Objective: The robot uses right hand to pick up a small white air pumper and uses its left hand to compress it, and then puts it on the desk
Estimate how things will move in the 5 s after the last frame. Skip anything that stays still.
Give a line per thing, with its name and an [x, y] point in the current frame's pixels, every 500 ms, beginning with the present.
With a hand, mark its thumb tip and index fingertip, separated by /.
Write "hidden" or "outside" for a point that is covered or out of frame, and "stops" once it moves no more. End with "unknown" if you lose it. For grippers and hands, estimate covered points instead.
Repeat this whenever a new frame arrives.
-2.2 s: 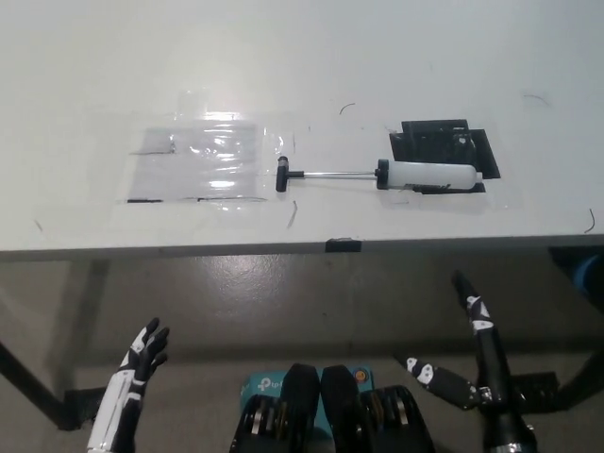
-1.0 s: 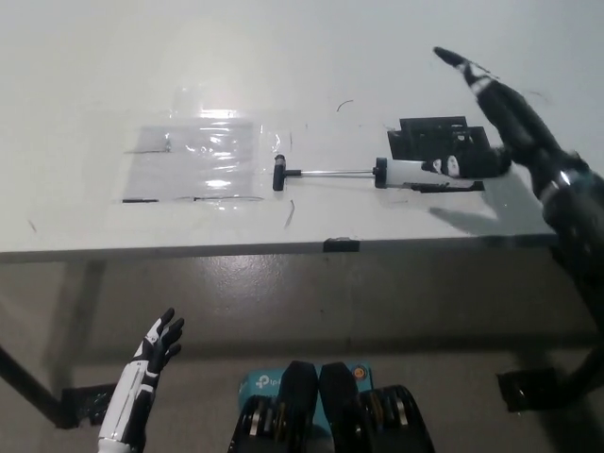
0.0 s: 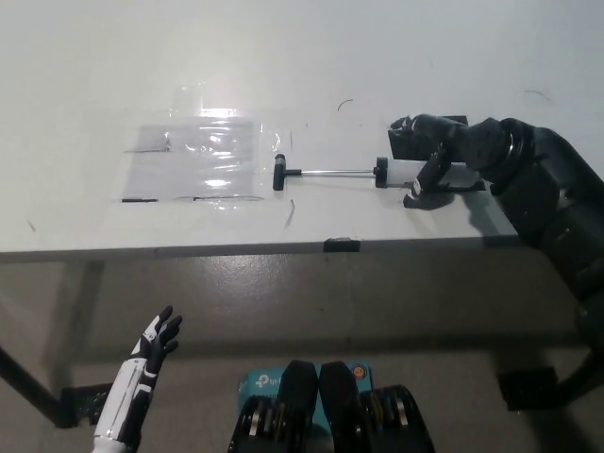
small white air pump: [387, 175] [387, 171] [389, 157] [391, 156] [383, 169] [351, 206] [338, 216] [341, 214] [343, 212] [341, 221] [331, 226]
left robot hand: [157, 342]/[170, 307] [156, 341]/[170, 306] [154, 339]/[168, 303] [148, 332]/[162, 290] [129, 301]/[145, 253] [113, 214]/[130, 156] [143, 159]/[164, 92] [142, 169]/[165, 94] [119, 191]/[143, 113] [132, 200]/[160, 112] [153, 207]/[181, 111]
right robot hand: [408, 202]/[392, 126] [413, 201]/[403, 133] [417, 184]/[407, 133] [416, 185]/[402, 125] [408, 201]/[385, 129] [384, 230]/[341, 160] [375, 233]/[325, 168] [379, 230]/[330, 171] [383, 229]/[336, 174] [381, 240]/[333, 181] [368, 245]/[320, 177]

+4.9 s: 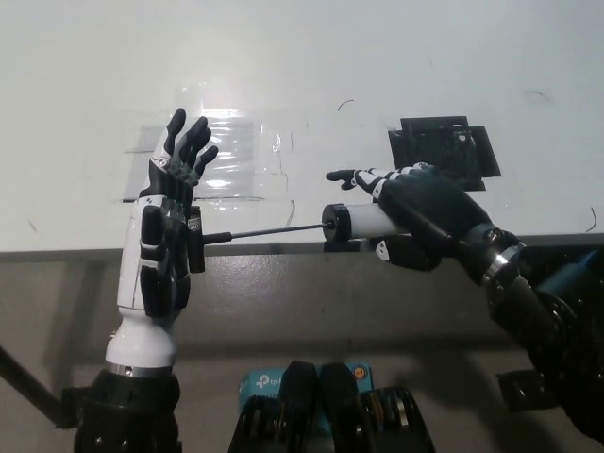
small white air pump: [335, 224] [314, 234] [280, 253] [287, 253] [394, 207] [423, 188] [418, 154] [422, 142] [428, 138] stops
left robot hand: [152, 208]/[180, 110] [159, 205]/[184, 113] [161, 195]/[178, 118] [175, 200]/[188, 127] [96, 247]/[109, 182] [74, 332]/[94, 263] [95, 366]/[118, 299] [96, 370]/[118, 301] [101, 350]/[122, 283] [112, 326]/[131, 265] [119, 320]/[138, 265]
right robot hand: [374, 243]/[327, 176] [345, 255]/[293, 177] [293, 277]/[261, 231] [295, 276]/[267, 230] [393, 232]/[360, 185] [421, 213]/[414, 157] [417, 179]/[408, 125] [412, 171]/[398, 103] [411, 174]/[405, 75] [404, 219]/[422, 108] [395, 308]/[448, 216]

